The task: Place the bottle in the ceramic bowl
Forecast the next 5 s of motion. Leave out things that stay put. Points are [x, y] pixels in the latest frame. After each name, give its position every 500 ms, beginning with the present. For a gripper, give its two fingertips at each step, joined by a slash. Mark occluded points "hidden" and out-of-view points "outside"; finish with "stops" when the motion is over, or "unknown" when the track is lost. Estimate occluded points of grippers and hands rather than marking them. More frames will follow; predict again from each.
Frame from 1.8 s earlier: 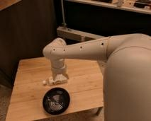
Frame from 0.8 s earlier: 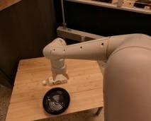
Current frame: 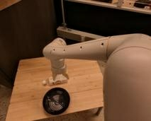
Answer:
robot's right gripper: [54, 79]/[68, 77] [56, 76]/[70, 72] [58, 77]/[66, 67] [59, 78]/[64, 65] [60, 77]/[62, 64] [60, 76]/[59, 62] [60, 75]/[57, 62] [60, 74]/[56, 62] [61, 74]/[57, 61] [62, 74]/[59, 62] [62, 75]/[59, 63]

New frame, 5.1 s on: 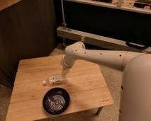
robot's right gripper: [62, 75]/[59, 64] [63, 76]/[61, 65] [63, 77]/[61, 66] [63, 78]/[60, 66] [63, 78]/[60, 67] [63, 79]/[60, 68] [63, 79]/[60, 69] [63, 80]/[60, 69] [63, 80]/[60, 70] [64, 81]/[61, 70] [64, 82]/[61, 72]

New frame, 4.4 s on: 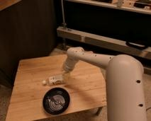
clear plastic bottle with white label: [56, 80] [56, 80] [56, 80] [56, 80] [56, 80] [56, 81] [55, 80] [52, 78] [52, 79] [53, 81] [53, 84]
robot's right gripper: [64, 80]/[60, 70] [64, 81]/[61, 71] [64, 82]/[61, 72] [65, 83]/[62, 73] [64, 83]/[61, 74] [63, 80]/[62, 77] [62, 78]/[62, 77] [60, 75]/[60, 74] [60, 75]/[60, 74] [62, 78]/[62, 77] [62, 81]/[62, 80]

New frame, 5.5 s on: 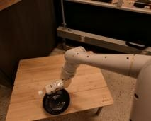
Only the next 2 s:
clear plastic bottle with white label: [54, 87] [54, 89] [55, 90] [55, 92] [56, 92]
robot's right gripper: [62, 83]/[62, 82] [62, 84]/[62, 83] [63, 86]/[62, 85] [64, 87]/[63, 86] [64, 87]/[63, 86]

